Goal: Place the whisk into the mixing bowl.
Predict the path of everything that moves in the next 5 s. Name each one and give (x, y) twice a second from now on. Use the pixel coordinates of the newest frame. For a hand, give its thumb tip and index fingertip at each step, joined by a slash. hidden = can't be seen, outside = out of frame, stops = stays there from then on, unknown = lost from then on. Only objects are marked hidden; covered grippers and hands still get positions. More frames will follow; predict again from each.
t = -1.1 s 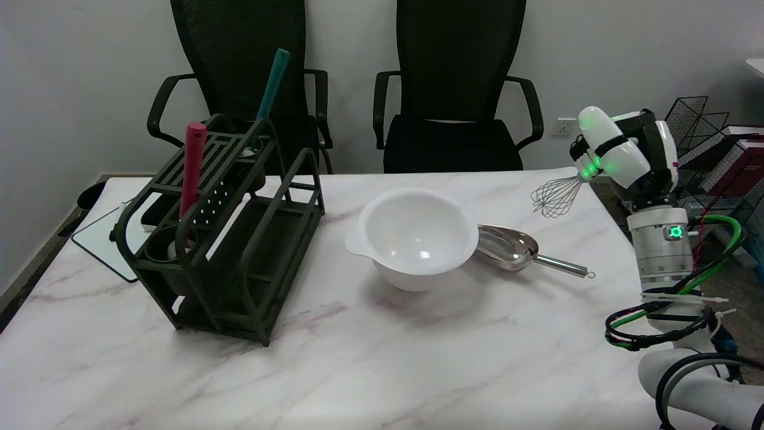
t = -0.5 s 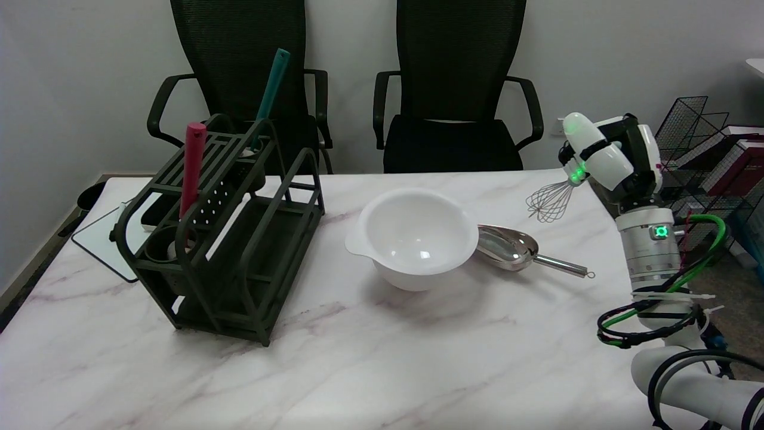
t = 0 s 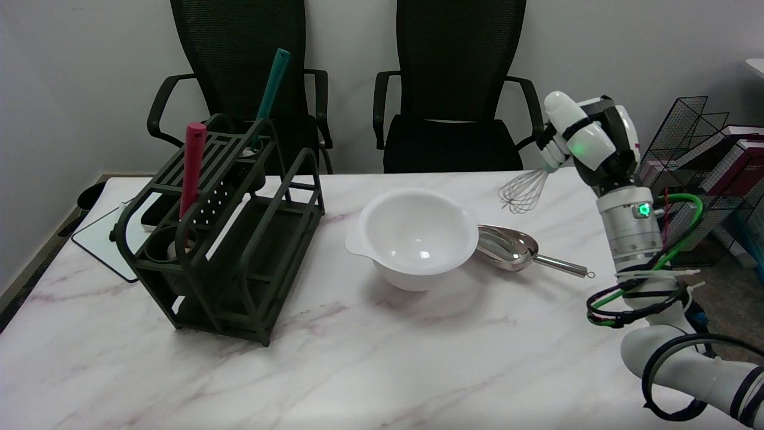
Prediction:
whisk with mint green handle: (541, 174) (479, 152) (430, 171) (435, 183) (440, 196) (443, 205) (444, 212) (441, 214) (439, 217) (444, 228) (444, 228)
five-fingered robot hand: (553, 98)/(538, 137) (514, 51)/(495, 96) (476, 55)/(462, 97) (468, 76)/(459, 113) (459, 97)/(455, 129) (456, 111)/(455, 141) (454, 121)/(452, 146) (457, 128)/(446, 139) (477, 130)/(453, 118) (539, 108)/(515, 97) (573, 121)/(553, 130)

